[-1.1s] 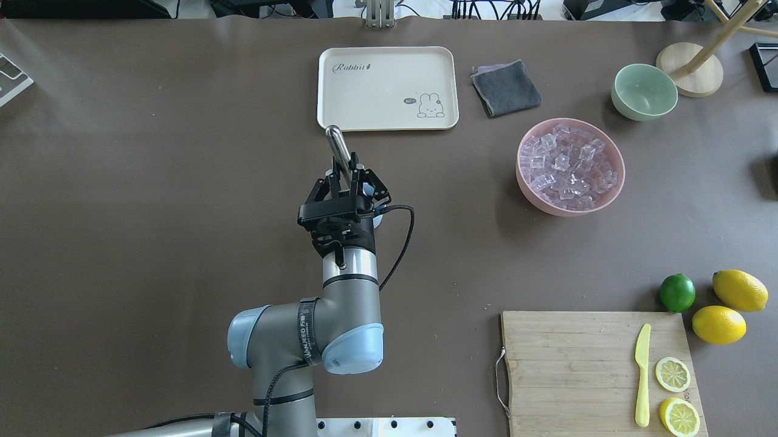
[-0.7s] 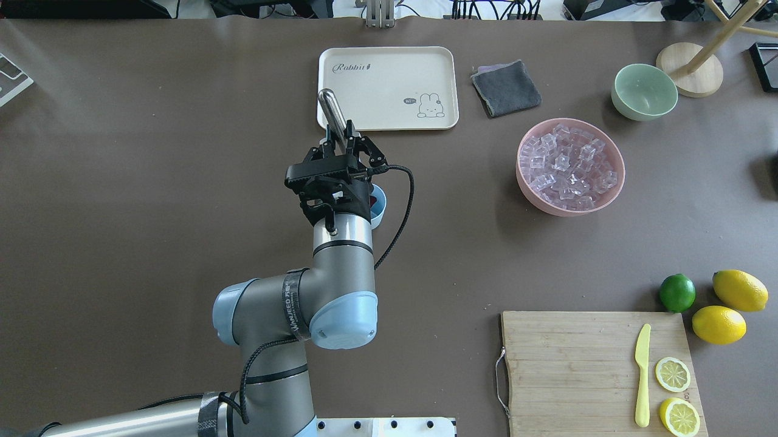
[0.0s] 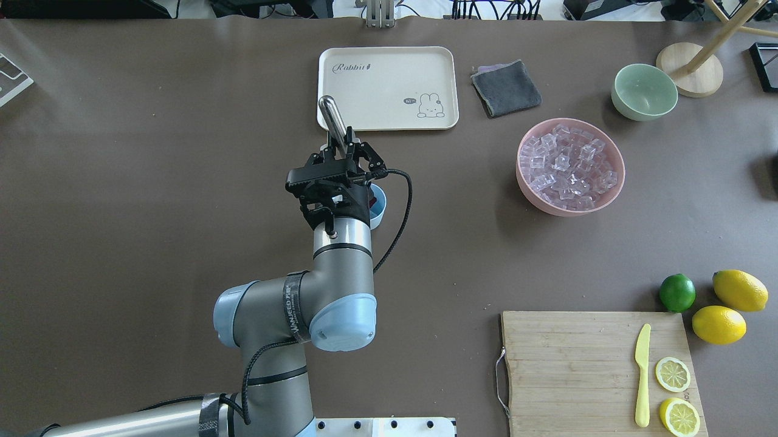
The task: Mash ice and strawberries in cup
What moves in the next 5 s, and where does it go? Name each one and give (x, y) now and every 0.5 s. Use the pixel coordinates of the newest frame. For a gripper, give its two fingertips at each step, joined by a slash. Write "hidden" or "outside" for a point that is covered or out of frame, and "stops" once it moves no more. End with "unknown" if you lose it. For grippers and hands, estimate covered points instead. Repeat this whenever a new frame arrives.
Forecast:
steel muddler with black tip: (343, 146) (345, 163) (341, 156) (299, 73) (161, 112) (66, 164) (67, 178) (80, 183) (86, 187) stops
robot's left gripper: (334, 137)/(350, 134) (334, 152)/(349, 149) (339, 137)/(355, 134) (283, 52)/(299, 47) (156, 95)/(170, 91) (62, 155)/(77, 155) (71, 162)/(83, 165) (97, 173)/(109, 175) (55, 157)/(92, 163) outside outside

